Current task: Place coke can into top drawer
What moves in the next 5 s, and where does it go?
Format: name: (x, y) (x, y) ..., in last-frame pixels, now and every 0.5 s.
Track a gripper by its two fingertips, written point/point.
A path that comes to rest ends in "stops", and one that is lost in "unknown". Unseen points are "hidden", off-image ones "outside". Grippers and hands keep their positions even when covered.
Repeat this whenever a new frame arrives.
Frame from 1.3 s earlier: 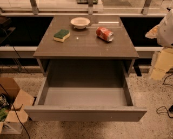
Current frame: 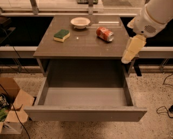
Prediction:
robot gripper with yellow fingers: (124, 62)/(128, 26) (122, 63)/(129, 27) (121, 63)/(129, 29) (117, 60)/(127, 29) (114, 56)/(125, 28) (108, 54)/(120, 27) (103, 51)/(115, 26) (99, 47)/(110, 23) (96, 43)/(106, 20) (96, 43)/(106, 23) (97, 42)/(106, 27)

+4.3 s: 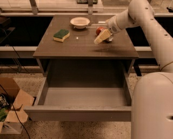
red coke can: (105, 34) (105, 34) (104, 34) (102, 33) (101, 33) (100, 41) (99, 58) (99, 72) (98, 87) (96, 88) (95, 91)
robot gripper with yellow fingers: (95, 43)/(105, 22) (97, 42)/(106, 26) (99, 40)/(105, 29) (100, 37)/(103, 27) (100, 38)/(102, 26) (100, 46)/(101, 32) (98, 64)/(99, 50) (97, 77)/(98, 65) (96, 91)/(98, 80) (93, 91)/(96, 81) (91, 94)/(95, 83)

